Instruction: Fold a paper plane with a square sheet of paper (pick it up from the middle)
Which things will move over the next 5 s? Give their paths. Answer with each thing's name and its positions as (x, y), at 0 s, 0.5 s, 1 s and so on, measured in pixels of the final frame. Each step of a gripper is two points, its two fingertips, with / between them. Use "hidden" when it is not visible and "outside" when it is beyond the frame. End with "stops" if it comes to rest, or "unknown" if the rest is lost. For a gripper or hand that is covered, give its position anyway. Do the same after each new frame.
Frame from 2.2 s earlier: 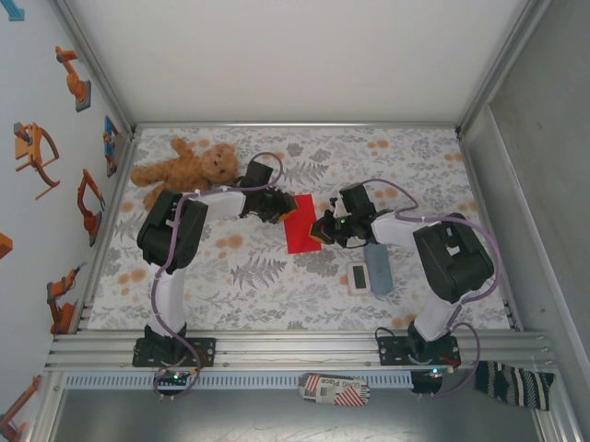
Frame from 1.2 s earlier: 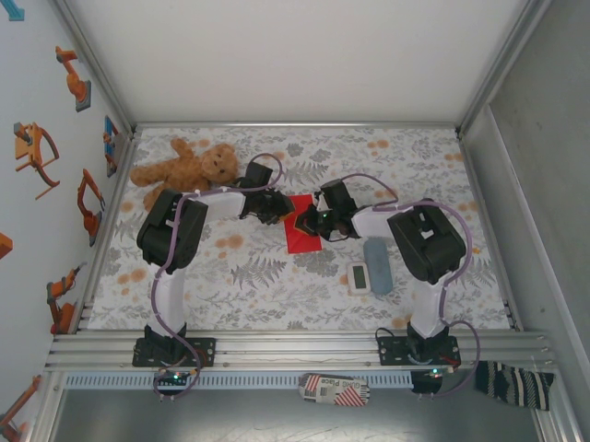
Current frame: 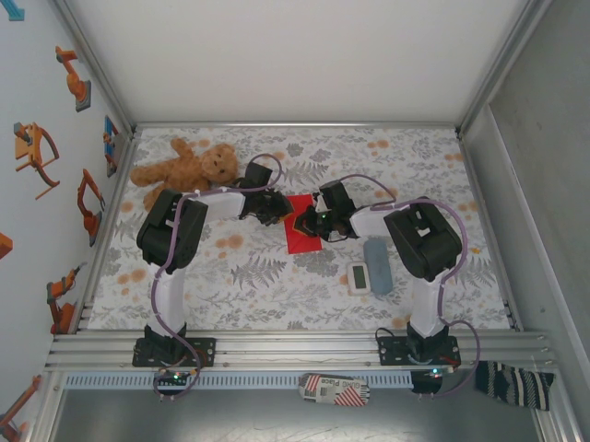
robot's left gripper: (289, 216)/(292, 213) (289, 216)/(292, 213) (289, 216)/(292, 213) (285, 216)/(290, 213) (272, 210)/(278, 206) (283, 215)/(287, 212) (283, 215)/(287, 212) (283, 215)/(287, 212) (283, 215)/(287, 212) (283, 215)/(287, 212) (261, 194)/(268, 189)

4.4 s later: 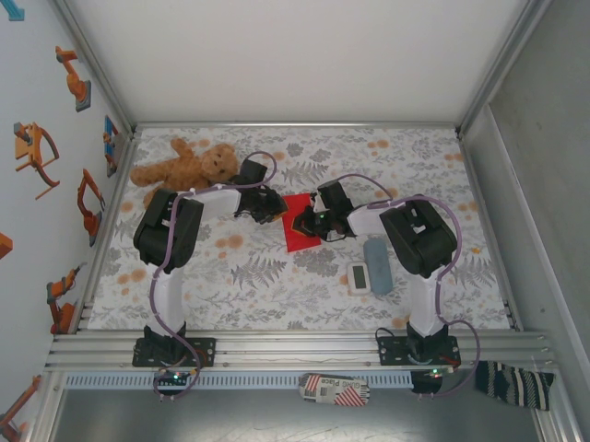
robot's left gripper: (283, 215)/(287, 212) (267, 200)/(273, 196) (271, 207)/(276, 204) (287, 223)/(288, 223) (289, 222)/(290, 222) (289, 225)/(289, 225) (289, 225)/(289, 225) (289, 222)/(290, 222) (292, 222)/(294, 221) (298, 240)/(301, 239) (295, 244)/(298, 242)

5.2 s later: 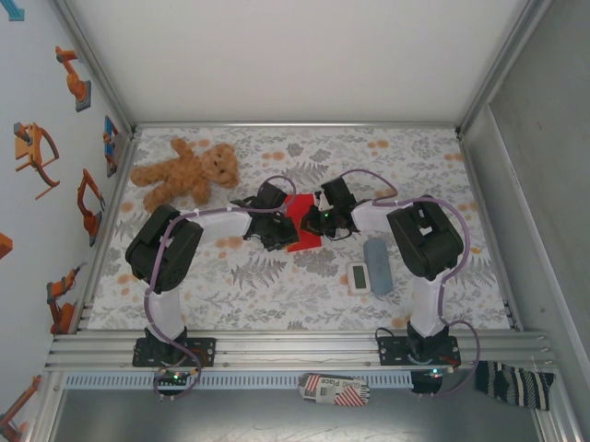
robot's left gripper: (294, 243)/(298, 242) (294, 245)/(298, 243) (294, 246)/(297, 245) (283, 256)/(285, 255) (292, 242)/(294, 241) (292, 245)/(293, 245) stops
robot's right gripper: (301, 228)/(301, 228) (301, 228)/(301, 228) (301, 228)/(301, 228) (301, 228)/(301, 228) (301, 228)/(301, 228) (301, 228)/(301, 228) (301, 223)/(301, 223) (298, 229)/(298, 229) (295, 237)/(295, 237) (296, 235)/(296, 235) (324, 206)/(325, 206)

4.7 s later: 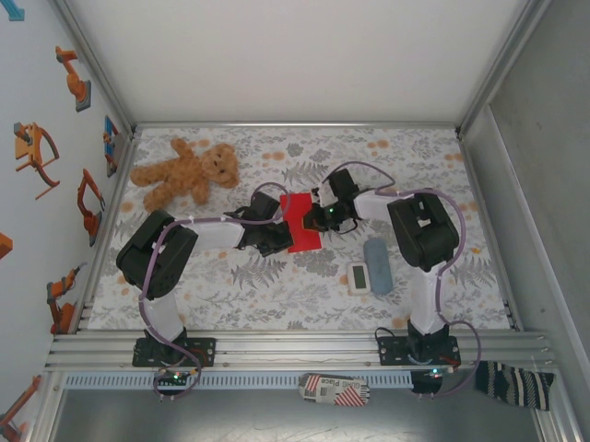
robot's left gripper: (291, 246)/(291, 246) (291, 246)/(292, 245) (291, 246)/(292, 246) (297, 234)/(299, 234) (305, 236)/(306, 236) (300, 239)/(300, 239) (286, 254)/(287, 254) (296, 223)/(300, 222) (286, 225)/(289, 223) stops
robot's right gripper: (303, 227)/(303, 227) (325, 202)/(325, 202) (306, 223)/(306, 223) (306, 222)/(306, 222) (306, 222)/(306, 222) (306, 222)/(306, 222) (305, 223)/(305, 223) (308, 208)/(310, 209) (309, 213)/(318, 219) (306, 216)/(314, 222) (305, 223)/(310, 227)

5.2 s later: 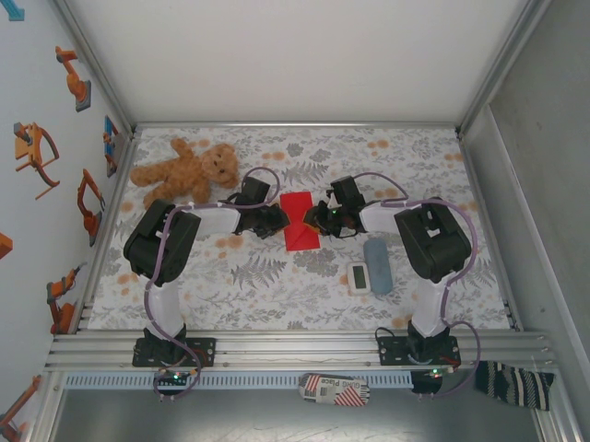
red paper sheet: (299, 221) (299, 221) (299, 215) (287, 166) (279, 158) (285, 159) (286, 163) (275, 182) (265, 202) (257, 217) (262, 216)
robot's left gripper: (286, 227)/(289, 225) (285, 227)/(289, 225) (270, 218)/(277, 213) (263, 194)/(275, 182) (274, 182)/(281, 173) (278, 175)/(280, 171) (277, 172)/(278, 171) (270, 177)/(271, 177) (258, 195)/(260, 196) (273, 211)/(281, 214) (247, 201)/(269, 195)
robot's right gripper: (303, 222)/(308, 225) (302, 219)/(304, 221) (301, 211)/(301, 211) (294, 163)/(294, 163) (289, 155)/(289, 155) (292, 156)/(292, 156) (303, 162)/(307, 165) (329, 170)/(338, 173) (340, 172)/(350, 175) (360, 174)/(371, 179) (331, 193)/(345, 197)

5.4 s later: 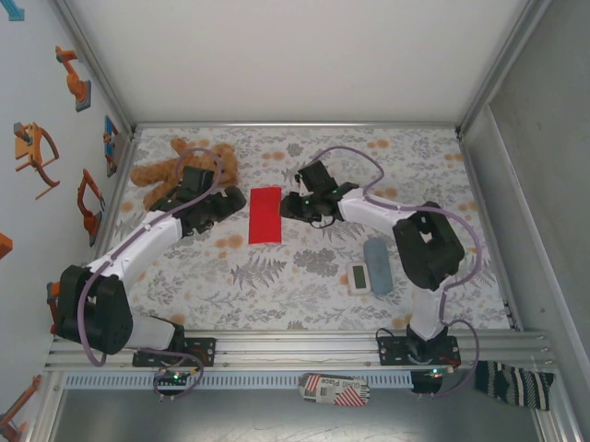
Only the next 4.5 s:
red paper sheet: (265, 215) (265, 215) (274, 218) (285, 222) stops
robot's left gripper: (213, 216)/(240, 201) (212, 216)/(238, 200) (223, 219)/(247, 203) (245, 223)/(269, 209) (262, 238)/(280, 225) (272, 246)/(282, 238) (275, 243)/(285, 235) (274, 232)/(282, 226) (276, 228)/(280, 224) (278, 226)/(278, 226)
robot's right gripper: (282, 212)/(290, 214) (270, 216)/(276, 218) (283, 224)/(289, 225) (291, 209)/(296, 211) (292, 220)/(296, 222) (295, 221)/(299, 223) (295, 221)/(299, 223) (295, 221)/(299, 223) (294, 220)/(298, 223) (295, 215)/(301, 218)

